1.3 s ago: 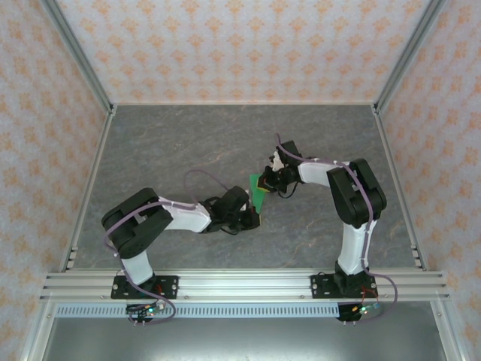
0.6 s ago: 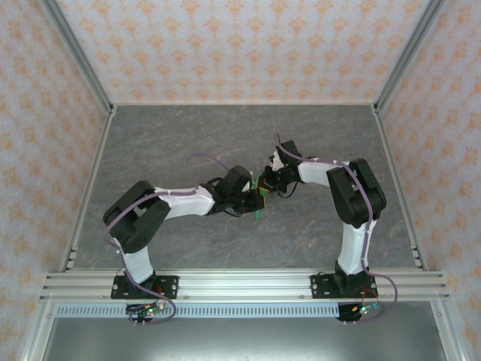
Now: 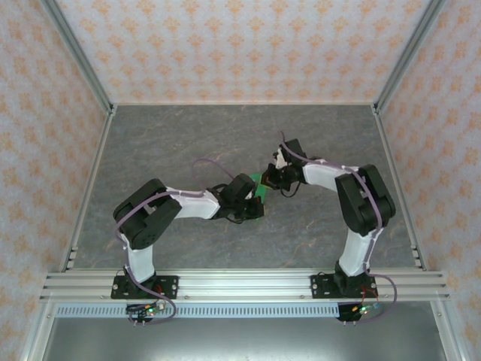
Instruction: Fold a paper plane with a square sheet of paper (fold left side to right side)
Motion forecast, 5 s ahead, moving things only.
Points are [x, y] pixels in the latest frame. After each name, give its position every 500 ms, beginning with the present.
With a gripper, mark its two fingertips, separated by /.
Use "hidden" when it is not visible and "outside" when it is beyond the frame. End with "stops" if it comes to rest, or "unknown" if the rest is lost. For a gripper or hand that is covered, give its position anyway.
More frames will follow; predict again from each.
green folded paper: [259, 190] [259, 190] [259, 190] [259, 190] [259, 190] [259, 190] [259, 190] [259, 190] [259, 190] [252, 189] [233, 186]
robot's left gripper: [262, 214]/[263, 214] [262, 214]/[262, 214] [262, 214]/[262, 214] [262, 214]/[262, 214] [260, 213]/[260, 213] [258, 213]/[262, 212] [227, 186]/[240, 185] [183, 196]/[203, 193] [173, 200]/[195, 195] stops
robot's right gripper: [261, 184]/[262, 184] [261, 196]/[261, 197] [258, 198]/[259, 198] [268, 182]/[268, 182] [268, 176]/[268, 176] [279, 163]/[282, 164] [267, 172]/[282, 178] [258, 191]/[271, 195] [255, 183]/[270, 186] [259, 190]/[259, 190] [242, 190]/[242, 191]

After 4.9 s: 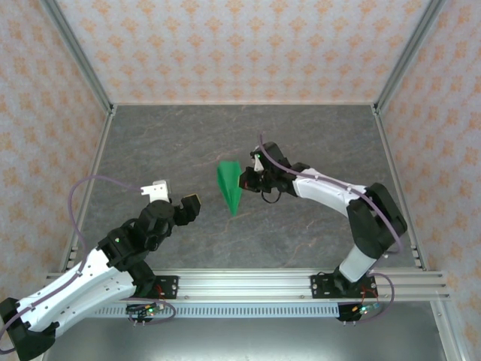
green folded paper: [230, 183] [247, 197] [247, 197] [247, 197] [247, 191] [252, 170] [256, 161] stops
robot's left gripper: [171, 199]/[194, 196] [171, 199]/[194, 196] [171, 199]/[196, 196] [171, 200]/[196, 197] [172, 200]/[197, 198] [177, 201]/[203, 202] [179, 201]/[205, 203] [179, 202]/[206, 203] [165, 198]/[192, 193] [131, 185]/[159, 175] [141, 178]/[168, 175]
robot's right gripper: [240, 184]/[240, 184] [256, 194]/[267, 195] [246, 204]/[258, 203] [243, 207]/[254, 206] [245, 205]/[246, 205] [255, 166]/[256, 166] [255, 171]/[256, 171] [253, 173]/[261, 172] [254, 163]/[272, 161] [307, 167]/[335, 171] [328, 170]/[354, 177]

